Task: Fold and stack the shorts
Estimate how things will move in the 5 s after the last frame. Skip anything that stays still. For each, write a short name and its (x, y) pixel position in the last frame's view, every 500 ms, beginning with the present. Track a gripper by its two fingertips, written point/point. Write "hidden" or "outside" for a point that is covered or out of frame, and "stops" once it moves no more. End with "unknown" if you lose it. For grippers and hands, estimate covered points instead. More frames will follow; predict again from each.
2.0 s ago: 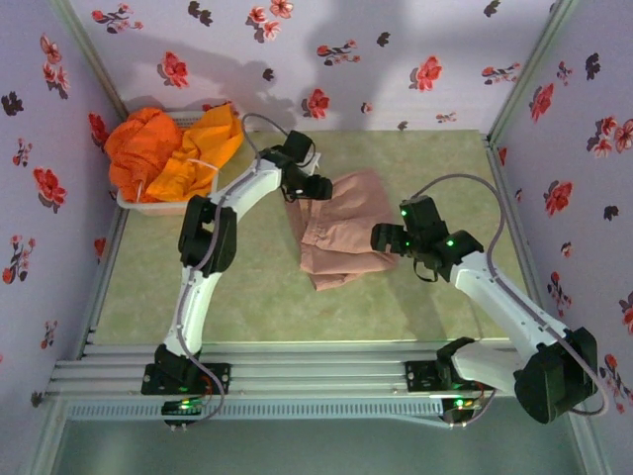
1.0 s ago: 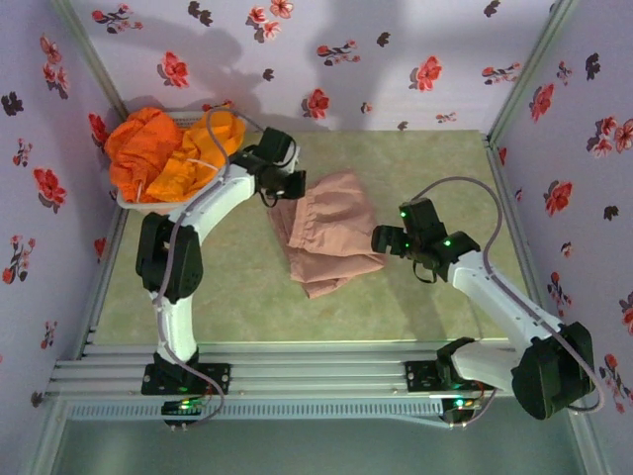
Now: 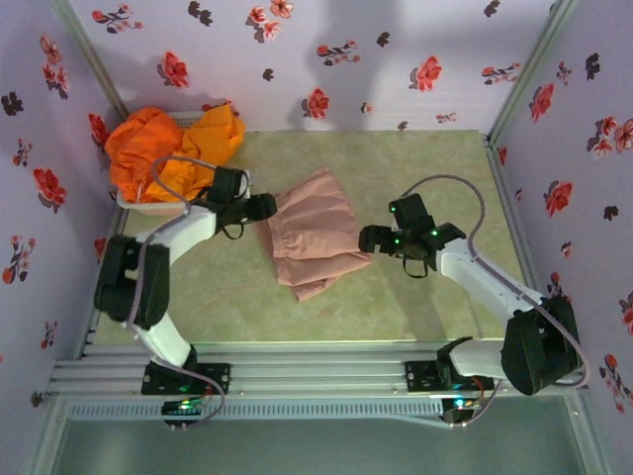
pink shorts: (315, 235) (315, 236) (315, 237) (311, 241) (307, 245) (304, 248) (302, 250) (302, 249) (306, 249) (344, 245) (419, 247)
robot's left gripper: (257, 211)/(273, 206) (281, 219)/(304, 211) (295, 245)/(316, 235) (289, 251)/(310, 242) (284, 253)/(307, 245) (282, 255)/(306, 248) (277, 258)/(303, 250) (274, 253)/(300, 246) (267, 245)/(294, 240) (264, 243)/(292, 239) (255, 239)/(284, 237)
robot's right gripper: (366, 241)/(399, 245) (343, 219)/(376, 220) (354, 218)/(385, 222) (340, 213)/(369, 215) (334, 217)/(359, 219) (326, 224)/(346, 226) (317, 228)/(336, 230) (327, 233)/(333, 233) (340, 235)/(340, 235) (380, 232)/(381, 232) (455, 228)/(455, 227)

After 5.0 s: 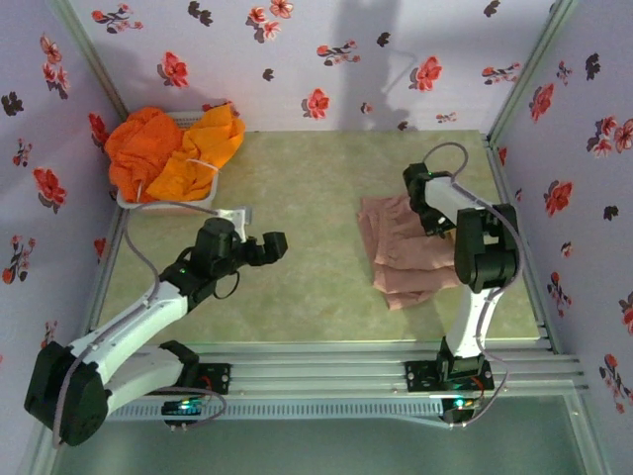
pink shorts: (419, 247) (433, 249) (447, 251) (461, 253) stops
light orange shorts with white drawstring: (199, 156) (199, 156) (199, 156) (199, 156) (199, 156) (199, 156) (193, 144) (195, 137) (222, 167) (249, 195) (260, 207)
robot's left gripper: (255, 239)/(284, 237) (237, 236)/(268, 234) (216, 236)/(249, 229) (159, 178)/(195, 161) (156, 160)/(190, 149) (167, 175)/(194, 170) (176, 162)/(177, 162) (142, 73)/(144, 73) (282, 147)/(294, 147) (284, 176)/(319, 185) (233, 251)/(263, 249)
robot's right gripper: (454, 228)/(454, 227) (496, 228)/(497, 227) (480, 196)/(519, 207) (435, 207)/(465, 224) (429, 212)/(457, 228) (427, 213)/(454, 228) (427, 213)/(454, 229) (425, 213)/(452, 228) (425, 217)/(452, 235) (422, 217)/(448, 235) (399, 221)/(425, 237)

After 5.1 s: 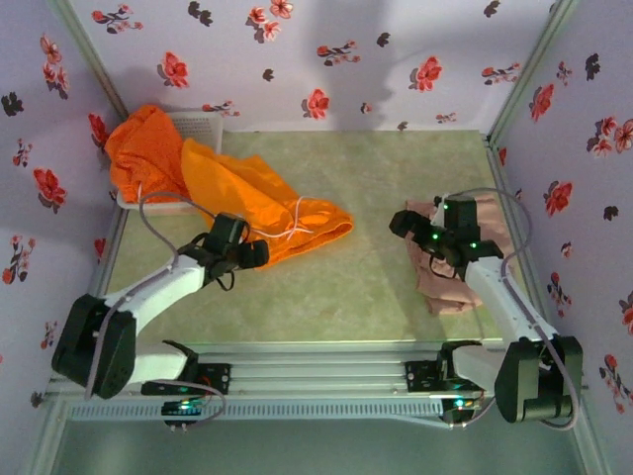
light orange shorts with white drawstring: (260, 207) (259, 205) (257, 203) (259, 195) (261, 185) (270, 185) (301, 210) (306, 218) stops
robot's left gripper: (234, 254)/(261, 250) (258, 244)/(258, 244) (255, 218)/(255, 217) (256, 227)/(256, 227) (254, 226)/(254, 226) (309, 180)/(310, 180) (381, 235)/(384, 235) (393, 233)/(428, 252) (270, 196)/(305, 195) (280, 193)/(309, 186) (280, 200)/(308, 191)
robot's right gripper: (395, 222)/(421, 237) (372, 231)/(399, 244) (352, 223)/(373, 242) (334, 217)/(346, 238) (327, 208)/(328, 209) (322, 97)/(323, 98) (348, 143)/(349, 144) (363, 143)/(383, 156) (345, 177)/(373, 184) (347, 240)/(374, 247) (363, 252)/(389, 262)

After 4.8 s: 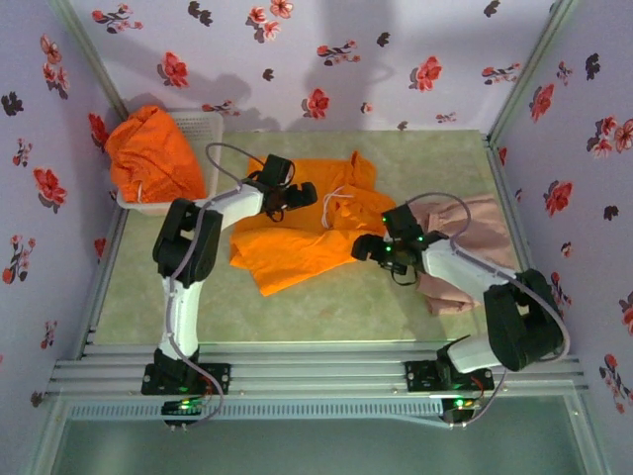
light orange shorts with white drawstring: (306, 219) (306, 219) (303, 217) (302, 216) (299, 217) (296, 233) (295, 241) (295, 241) (295, 241) (297, 238) (299, 234)
robot's left gripper: (283, 205)/(311, 196) (279, 202)/(306, 193) (276, 201)/(303, 192) (273, 199)/(300, 189) (272, 196)/(299, 186) (269, 188)/(296, 177) (267, 187)/(294, 177) (267, 188)/(293, 177) (267, 188)/(293, 178) (266, 188)/(292, 178) (255, 187)/(280, 174)
robot's right gripper: (358, 252)/(384, 261) (365, 237)/(390, 248) (312, 258)/(335, 241) (311, 276)/(319, 255) (311, 268)/(311, 267) (305, 308)/(306, 308) (290, 325)/(305, 302) (336, 176)/(370, 180) (343, 174)/(362, 177) (358, 174)/(359, 174) (392, 168)/(394, 168)

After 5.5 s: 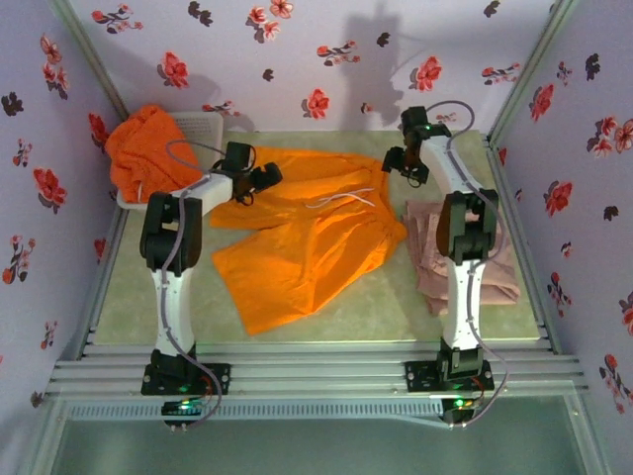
light orange shorts with white drawstring: (301, 231) (301, 231) (299, 231) (297, 232) (290, 235) (288, 235) (291, 235) (293, 234) (298, 231) (305, 226) (310, 222)
robot's left gripper: (251, 190)/(275, 176) (274, 169)/(302, 158) (291, 193)/(319, 186) (282, 191)/(309, 183) (279, 189)/(305, 179) (277, 188)/(303, 177) (261, 196)/(289, 186) (244, 261)/(270, 247) (239, 274)/(265, 259) (227, 259)/(252, 241) (213, 310)/(232, 287)
robot's right gripper: (389, 170)/(412, 178) (378, 206)/(405, 212) (383, 227)/(405, 229) (394, 238)/(394, 238) (394, 262)/(396, 263) (372, 262)/(403, 271) (354, 196)/(384, 208) (337, 184)/(364, 196) (352, 178)/(377, 192) (364, 171)/(388, 187) (375, 151)/(402, 166)

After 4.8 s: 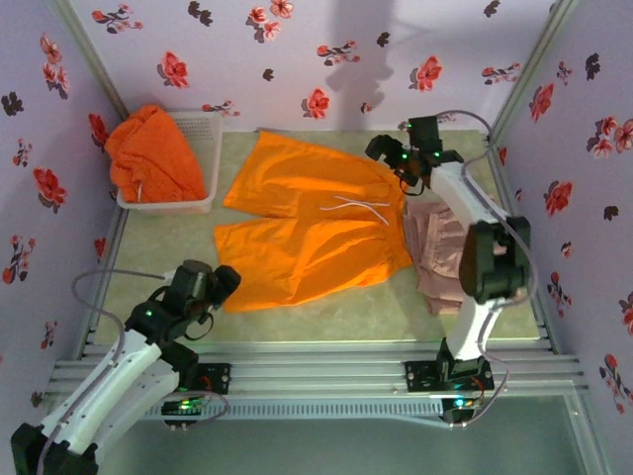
light orange shorts with white drawstring: (310, 223) (310, 221) (310, 220) (308, 217) (298, 217) (298, 217) (297, 216) (291, 217) (286, 216) (283, 213) (282, 212)
robot's left gripper: (213, 299)/(233, 276) (220, 310)/(234, 293) (233, 296)/(233, 296) (215, 276)/(215, 276) (196, 276)/(196, 276) (198, 275)/(198, 275) (200, 274)/(200, 274) (183, 241)/(183, 241) (170, 194)/(170, 194) (203, 151)/(203, 151) (236, 119)/(236, 119)
robot's right gripper: (371, 152)/(396, 170) (381, 179)/(412, 186) (382, 195)/(415, 194) (355, 248)/(378, 219) (381, 292)/(384, 262) (385, 284)/(386, 261) (383, 273)/(384, 269) (384, 254)/(384, 254) (383, 263)/(383, 262) (387, 262)/(387, 261) (387, 242)/(387, 242)

